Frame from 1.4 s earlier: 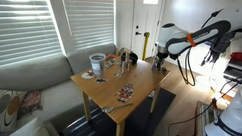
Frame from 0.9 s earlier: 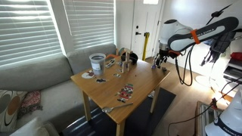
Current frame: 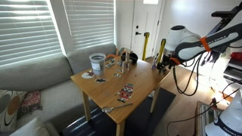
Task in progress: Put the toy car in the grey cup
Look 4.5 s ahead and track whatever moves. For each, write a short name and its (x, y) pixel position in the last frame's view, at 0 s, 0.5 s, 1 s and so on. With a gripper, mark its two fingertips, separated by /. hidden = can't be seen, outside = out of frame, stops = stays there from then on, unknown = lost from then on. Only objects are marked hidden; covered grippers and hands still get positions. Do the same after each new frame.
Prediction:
dark toy car: (164, 69) (163, 69) (156, 68) (152, 54) (137, 43) (119, 34) (109, 34) (101, 36) hidden hidden
gripper: (169, 69)/(160, 72) (163, 69)/(159, 71) (157, 69)/(154, 70) (154, 50)/(151, 52) (140, 45)/(138, 46) (118, 32)/(115, 34) (116, 32)/(113, 33) (103, 36)/(100, 38) (96, 39)/(93, 41) (96, 33)/(89, 37)

